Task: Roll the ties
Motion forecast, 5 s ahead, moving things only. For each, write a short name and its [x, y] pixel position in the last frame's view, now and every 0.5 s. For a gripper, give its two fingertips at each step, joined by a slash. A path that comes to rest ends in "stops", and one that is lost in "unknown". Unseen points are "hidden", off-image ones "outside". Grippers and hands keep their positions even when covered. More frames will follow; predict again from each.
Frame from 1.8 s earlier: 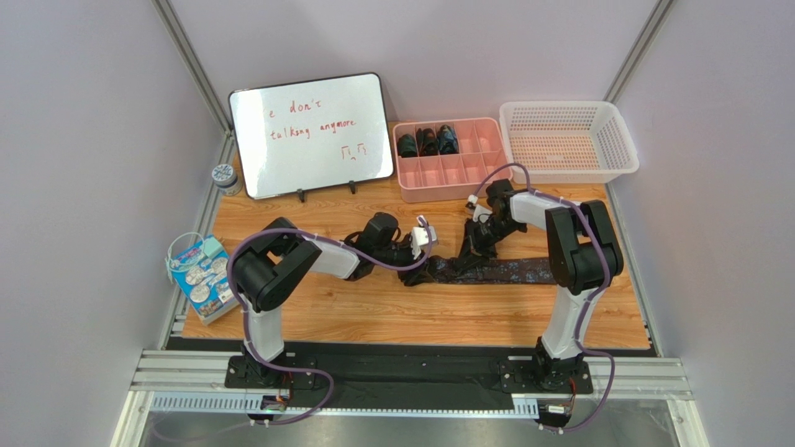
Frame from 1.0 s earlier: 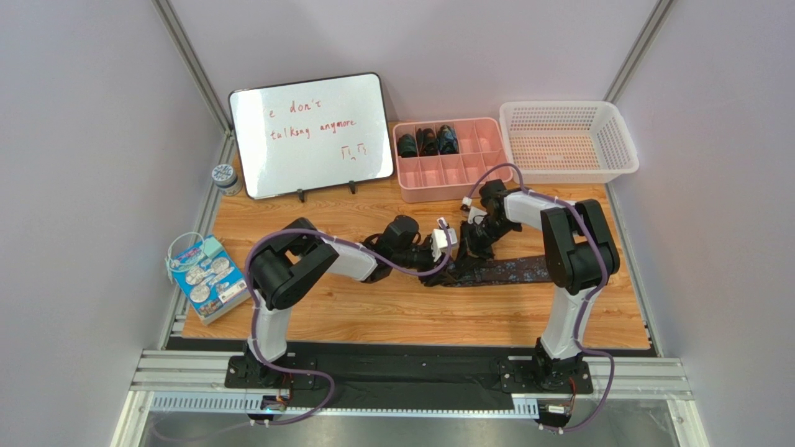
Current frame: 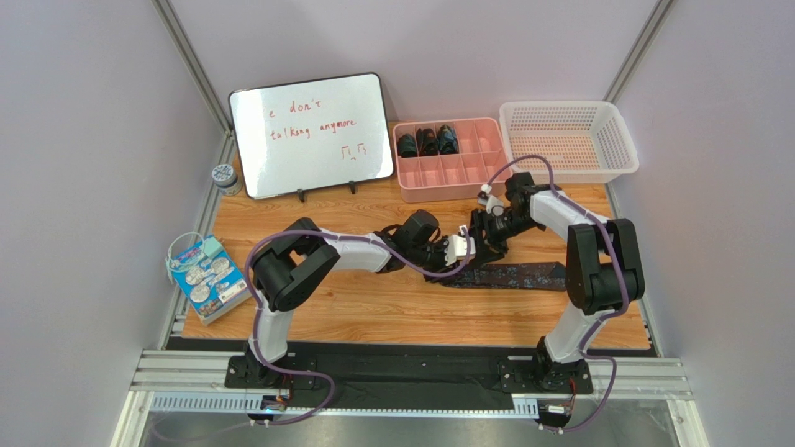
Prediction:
robot's right gripper: [458, 259]/[468, 264] [455, 268]/[455, 268] [464, 273]/[464, 273] [467, 273]/[467, 273] [458, 282]/[458, 282] [457, 283]/[457, 283] [456, 282]/[456, 282] [463, 266]/[478, 270] [463, 263]/[476, 269] [465, 276]/[465, 276] [460, 275]/[460, 275]

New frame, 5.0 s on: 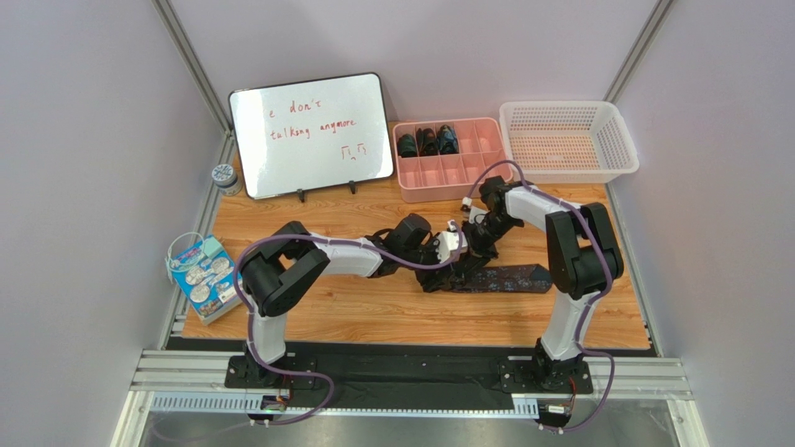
dark patterned tie: [494, 278] [471, 273] [463, 273] [463, 273] [474, 272] [477, 273] [473, 276] [473, 277] stops
robot's left gripper: [444, 268]/[450, 287] [412, 268]/[422, 287] [413, 264]/[424, 292] [426, 272]/[429, 284] [436, 275]/[438, 288] [437, 276]/[439, 288] [423, 271]/[429, 295] [441, 272]/[445, 290] stops
robot's right gripper: [460, 275]/[460, 275] [434, 272]/[434, 272] [428, 275]/[428, 275] [428, 276]/[428, 276] [450, 267]/[459, 271] [446, 278]/[446, 278] [448, 283]/[448, 283] [446, 283]/[446, 283] [448, 277]/[453, 279] [454, 264]/[466, 270] [452, 277]/[452, 277]

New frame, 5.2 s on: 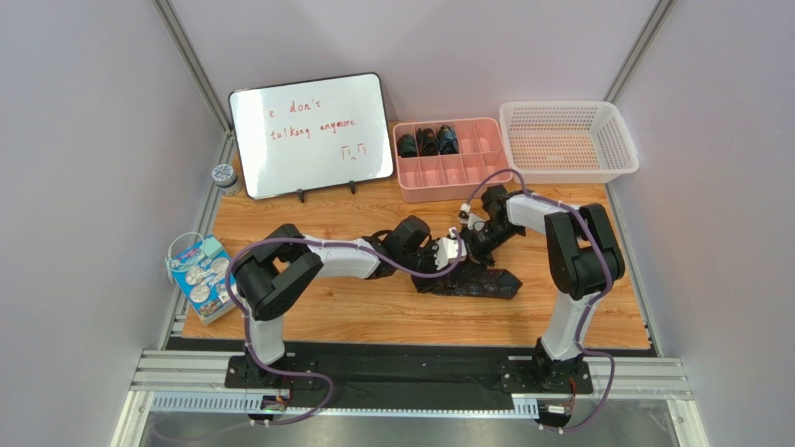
robot's left gripper: [439, 271]/[443, 288] [427, 255]/[437, 284] [437, 265]/[441, 296] [444, 284]/[444, 289] [447, 276]/[448, 298] [448, 278]/[449, 290] [452, 277]/[452, 289] [453, 278]/[453, 289] [439, 271]/[445, 300] [444, 272]/[449, 302] [446, 272]/[454, 302]
robot's right gripper: [455, 280]/[455, 280] [464, 286]/[464, 286] [456, 290]/[456, 290] [454, 290]/[454, 290] [452, 289]/[452, 289] [453, 287]/[453, 287] [460, 265]/[471, 269] [458, 275]/[458, 275] [468, 284]/[468, 284] stops

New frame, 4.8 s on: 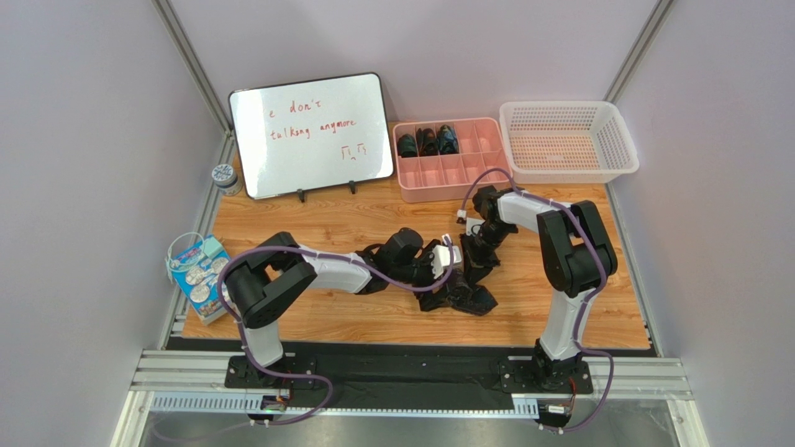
dark patterned tie: [470, 296] [470, 296] [471, 297] [470, 299] [470, 299] [469, 289] [470, 286] [469, 287] [466, 285] stops
robot's left gripper: [444, 275]/[451, 304] [449, 277]/[456, 309] [452, 278]/[458, 305] [446, 275]/[455, 307] [453, 274]/[462, 302] [456, 281]/[459, 287] [458, 277]/[461, 286] [457, 276]/[460, 284] [454, 278]/[457, 286] [452, 273]/[455, 281] [452, 270]/[455, 278]
robot's right gripper: [466, 287]/[466, 287] [466, 286]/[466, 286] [467, 291]/[467, 291] [467, 293]/[467, 293] [466, 292]/[466, 292] [465, 271]/[467, 271] [478, 283]/[479, 283] [478, 288]/[478, 288] [478, 287]/[478, 287] [480, 272]/[480, 272] [473, 283]/[473, 283]

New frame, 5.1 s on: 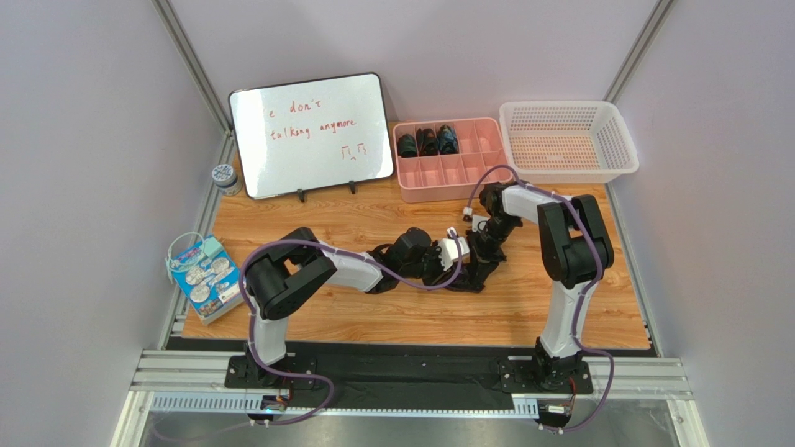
dark patterned tie: [463, 279] [460, 279] [460, 281] [462, 282] [460, 281] [460, 279] [457, 279] [455, 279] [452, 280] [456, 254] [471, 185]
robot's left gripper: [452, 270]/[456, 278] [452, 273]/[455, 281] [451, 275]/[453, 284] [451, 275]/[452, 284] [451, 276]/[452, 285] [452, 275]/[452, 284] [450, 275]/[451, 284] [450, 275]/[451, 284] [449, 273]/[450, 285] [434, 250]/[441, 281] [403, 232]/[416, 257]
robot's right gripper: [473, 283]/[473, 283] [472, 284]/[472, 284] [471, 287]/[471, 287] [471, 261]/[492, 268] [457, 265]/[477, 282] [452, 259]/[469, 274] [451, 262]/[464, 273] [449, 266]/[462, 277] [456, 270]/[456, 271] [459, 261]/[459, 262] [481, 155]/[482, 155]

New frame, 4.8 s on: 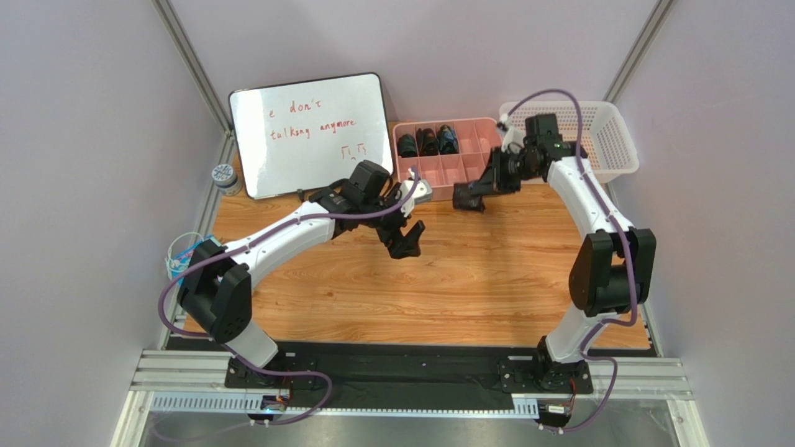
dark patterned tie: [467, 196] [481, 158] [488, 160] [475, 165] [472, 165] [475, 168] [476, 171] [473, 172] [472, 173] [471, 176] [473, 186]
robot's left gripper: [408, 228]/[420, 254] [399, 240]/[412, 264] [397, 244]/[411, 267] [397, 244]/[411, 267] [397, 246]/[410, 269] [397, 245]/[411, 268] [398, 246]/[411, 269] [399, 247]/[412, 269] [393, 235]/[409, 256] [431, 158]/[437, 182] [443, 173]/[441, 198]
robot's right gripper: [475, 195]/[475, 195] [487, 147]/[488, 147] [495, 159]/[495, 159] [477, 163]/[478, 163] [478, 163]/[478, 163] [483, 167]/[483, 167] [485, 173]/[485, 173] [482, 175]/[482, 175] [479, 175]/[480, 175] [478, 177]/[479, 177] [481, 185]/[481, 185]

